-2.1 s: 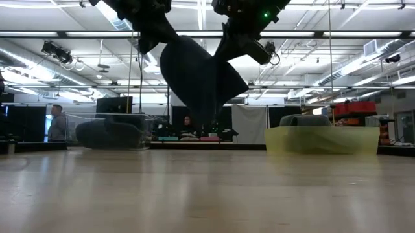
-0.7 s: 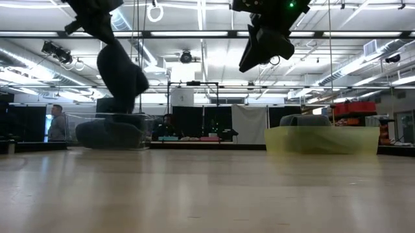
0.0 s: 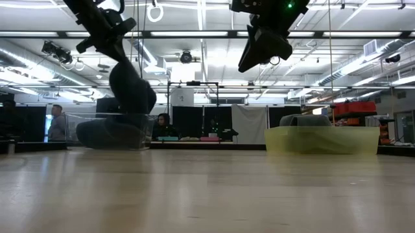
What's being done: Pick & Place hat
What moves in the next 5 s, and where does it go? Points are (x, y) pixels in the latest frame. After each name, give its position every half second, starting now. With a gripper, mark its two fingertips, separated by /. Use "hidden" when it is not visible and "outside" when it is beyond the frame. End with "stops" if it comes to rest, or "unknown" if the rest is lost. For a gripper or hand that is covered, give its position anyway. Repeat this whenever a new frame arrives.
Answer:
dark navy hat: (132, 94) (118, 100) (113, 105) (111, 112) (111, 115) (110, 116) (113, 117) (118, 118) (123, 118) stops
robot's left gripper: (126, 63)/(127, 63) (108, 76)/(111, 75) (99, 65)/(106, 66) (105, 66)/(107, 66) (111, 87)/(111, 87) (111, 102)/(111, 102) (131, 120)/(131, 120) (136, 100)/(137, 100) (129, 30)/(129, 30) (122, 18)/(122, 17) (114, 36)/(114, 36)
robot's right gripper: (240, 71)/(240, 66) (240, 74)/(240, 70) (239, 76)/(239, 72) (234, 73)/(235, 70) (233, 72)/(233, 69) (232, 73)/(233, 70) (232, 73)/(233, 70) (234, 73)/(233, 70) (261, 17)/(260, 20) (290, 30)/(287, 35) (310, 38)/(307, 42)

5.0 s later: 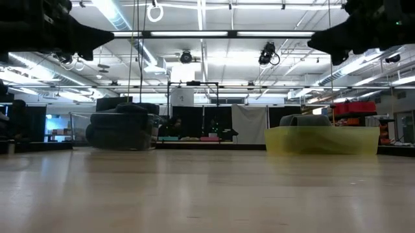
robot's left gripper: (114, 36)/(114, 36) (111, 45)/(111, 45) (109, 52)/(109, 52) (108, 57)/(108, 57) stops
robot's right gripper: (310, 38)/(307, 42) (321, 48)/(317, 52) (315, 73)/(314, 76) stops

